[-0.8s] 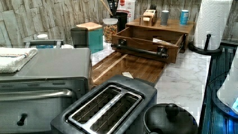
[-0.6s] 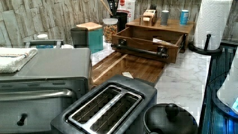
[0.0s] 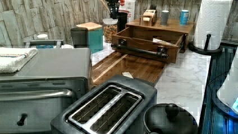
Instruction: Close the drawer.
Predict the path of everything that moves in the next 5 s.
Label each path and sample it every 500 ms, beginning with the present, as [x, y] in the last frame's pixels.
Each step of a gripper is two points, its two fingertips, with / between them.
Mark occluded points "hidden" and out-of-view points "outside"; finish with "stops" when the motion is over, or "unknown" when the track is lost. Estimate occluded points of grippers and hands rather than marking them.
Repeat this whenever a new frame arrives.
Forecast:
wooden drawer with black handle: [148, 44] [148, 44] [148, 44] [148, 44] [148, 44] [148, 44] [148, 43] [150, 42] [153, 39] [155, 37] [156, 36]
black robot gripper: [113, 16]/[112, 14] [114, 28]/[113, 26] [114, 40]/[114, 38] [117, 51]/[116, 50] [121, 62]/[120, 61] [126, 65]/[125, 63] [131, 62]/[130, 61] [136, 56]/[135, 55] [141, 50]/[140, 49] [144, 46]/[143, 45] [145, 45]/[144, 44]

